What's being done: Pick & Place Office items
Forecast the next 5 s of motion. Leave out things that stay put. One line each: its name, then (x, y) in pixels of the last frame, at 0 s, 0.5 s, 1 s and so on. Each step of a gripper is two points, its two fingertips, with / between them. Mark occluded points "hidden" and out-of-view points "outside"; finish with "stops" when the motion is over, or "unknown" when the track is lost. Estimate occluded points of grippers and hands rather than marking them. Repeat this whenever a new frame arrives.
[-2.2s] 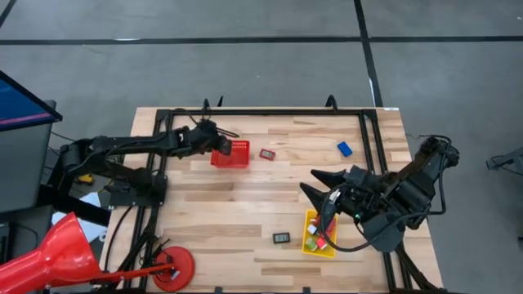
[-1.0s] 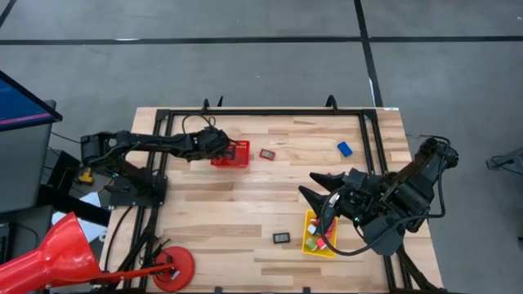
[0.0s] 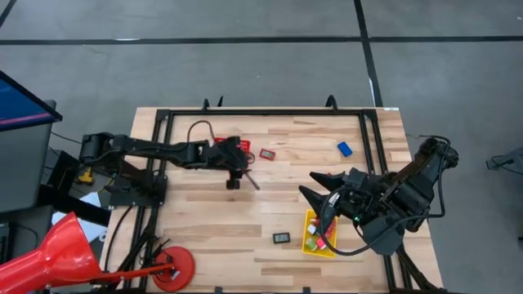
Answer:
robot's left gripper: (251, 159)/(251, 169) (270, 148)/(267, 162) (270, 146)/(266, 159) (270, 149)/(266, 162) (269, 148)/(267, 159) (269, 151)/(269, 161) (274, 167)/(272, 177) (282, 145)/(283, 155) (278, 143)/(284, 147) (279, 147)/(285, 147) (273, 153)/(276, 161)
robot's right gripper: (300, 186)/(310, 174) (299, 183)/(309, 172) (299, 183)/(309, 173) (299, 183)/(309, 173) (299, 184)/(309, 173) (299, 184)/(309, 173) (300, 185)/(309, 174) (301, 189)/(311, 178) (301, 188)/(311, 177) (302, 199)/(310, 187) (301, 208)/(310, 195)

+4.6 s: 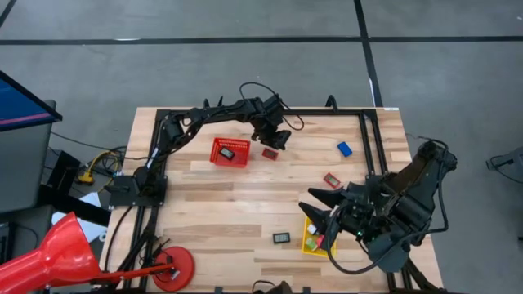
robot's left gripper: (278, 148)/(284, 149) (270, 156)/(274, 163) (249, 148)/(256, 153) (275, 153)/(279, 159) (276, 149)/(280, 158) (277, 153)/(285, 160) (281, 151)/(289, 155) (279, 157)/(288, 160) (279, 160)/(288, 164) (272, 157)/(277, 160) (277, 161)/(281, 163)
robot's right gripper: (300, 201)/(309, 189) (302, 207)/(310, 194) (302, 211)/(310, 198) (303, 212)/(311, 199) (303, 213)/(311, 200) (306, 218)/(314, 205) (307, 220)/(315, 206) (311, 226)/(317, 213) (313, 234)/(318, 219) (314, 236)/(320, 221) (316, 239)/(322, 225)

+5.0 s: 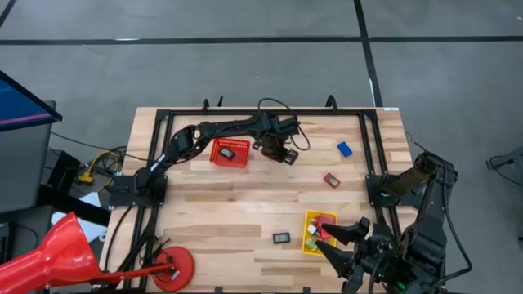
small red stamp: hidden (268, 153) (268, 153) (268, 153) (268, 153) (268, 153) (268, 153) (267, 153) (266, 153) (266, 153) (255, 155)
robot's left gripper: (277, 161)/(281, 163) (257, 170)/(260, 175) (224, 178)/(228, 182) (227, 187)/(230, 190) (224, 187)/(227, 190) (223, 186)/(225, 189) (225, 185)/(227, 188) (226, 188)/(228, 191) (225, 190)/(227, 194) (224, 189)/(226, 192) (218, 181)/(220, 184)
robot's right gripper: (316, 239)/(322, 225) (313, 238)/(319, 223) (287, 185)/(299, 177) (272, 148)/(284, 145) (267, 163)/(276, 157) (269, 155)/(277, 147) (268, 155)/(276, 148) (271, 163)/(278, 155) (267, 159)/(274, 151) (268, 161)/(273, 157) (264, 179)/(268, 175)

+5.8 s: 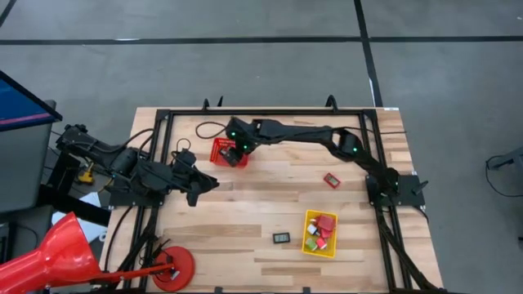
blue rectangular block: hidden hidden (345, 149) (345, 149) (345, 149) (345, 149) (347, 150) (346, 151) (334, 154) (289, 156) (250, 154)
robot's left gripper: (218, 181)/(219, 184) (217, 180)/(219, 184) (218, 170)/(220, 173) (218, 167)/(221, 170) (223, 155)/(225, 158) (225, 148)/(227, 150) (226, 149)/(228, 151) (228, 150)/(230, 152) (229, 151)/(230, 153) (228, 152)/(229, 154) (226, 154)/(228, 157)
robot's right gripper: (231, 154)/(237, 149) (228, 143)/(236, 137) (274, 125)/(283, 116) (319, 138)/(330, 131) (343, 145)/(353, 139) (342, 149)/(352, 143) (341, 149)/(350, 143) (340, 152)/(349, 145) (332, 155)/(338, 152) (282, 154)/(286, 151) (240, 150)/(244, 146)

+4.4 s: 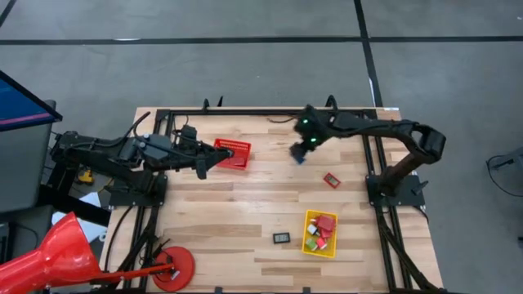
blue rectangular block: (298, 157) (253, 154) (238, 151) (239, 147) (237, 150) (237, 154) stops
small red stamp: (332, 180) (332, 180) (332, 180) (332, 180) (332, 180) (332, 180) (332, 180) (332, 180) (332, 180) (331, 180) (319, 175)
robot's right gripper: (294, 155)/(299, 152) (247, 151)/(251, 148) (231, 147)/(235, 144) (232, 143)/(237, 140) (231, 144)/(237, 141) (241, 150)/(248, 144) (286, 168)/(293, 158) (327, 177)/(335, 169) (332, 184)/(339, 175) (329, 185)/(336, 177) (328, 185)/(335, 177)

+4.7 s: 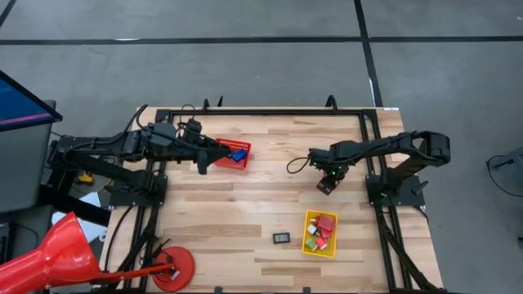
small red stamp: (330, 180) (311, 171) (292, 162) (280, 156) hidden hidden hidden hidden (232, 149) stops
robot's left gripper: (230, 148)/(232, 150) (230, 147)/(232, 150) (230, 147)/(232, 150) (230, 147)/(232, 150) (231, 147)/(232, 150) (231, 148)/(232, 152) (231, 148)/(232, 152) (229, 155)/(230, 159) (214, 168)/(215, 173) (201, 180)/(203, 185) (190, 168)/(192, 173)
robot's right gripper: (329, 185)/(336, 177) (329, 185)/(335, 177) (319, 181)/(323, 176) (257, 148)/(261, 144) (233, 148)/(237, 145) (232, 150)/(237, 145) (235, 146)/(243, 140) (257, 176)/(261, 163) (280, 204)/(283, 190) (280, 233)/(281, 217) (280, 245)/(279, 230)

